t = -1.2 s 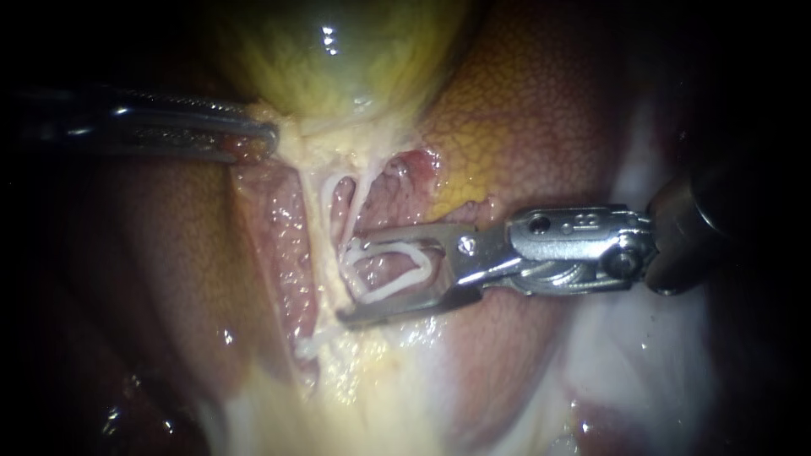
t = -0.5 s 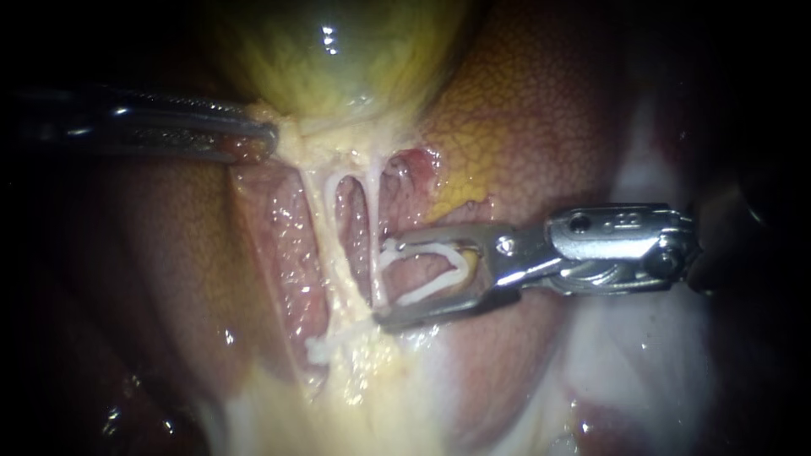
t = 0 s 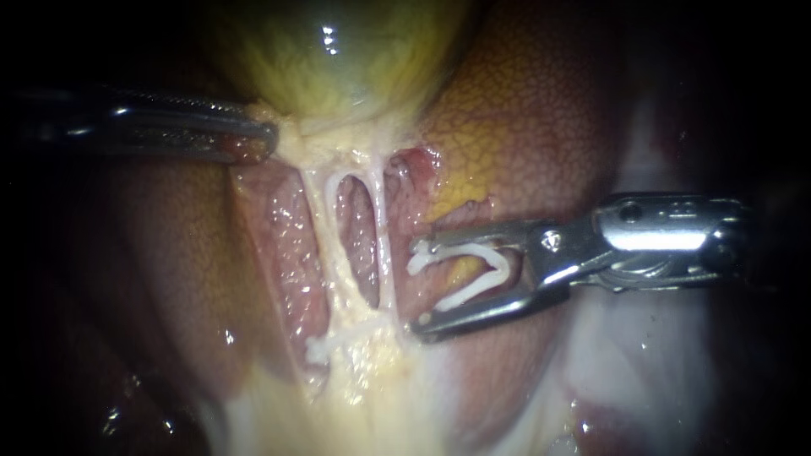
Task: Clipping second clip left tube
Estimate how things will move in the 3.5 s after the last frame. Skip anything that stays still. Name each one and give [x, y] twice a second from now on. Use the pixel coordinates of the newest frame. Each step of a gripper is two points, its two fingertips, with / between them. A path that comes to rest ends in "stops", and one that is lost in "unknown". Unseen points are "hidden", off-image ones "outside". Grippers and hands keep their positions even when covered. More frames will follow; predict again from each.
white surgical clip: [460, 275] [433, 295] [407, 291] [403, 280] [386, 279] [357, 299] [346, 323] [341, 329]
right gripper: [412, 246]/[413, 333] [383, 266]/[394, 358] [359, 261]/[367, 347] [359, 252]/[364, 331] [341, 249]/[346, 327] [307, 271]/[322, 355] [286, 296]/[320, 385] [282, 320]/[305, 377]

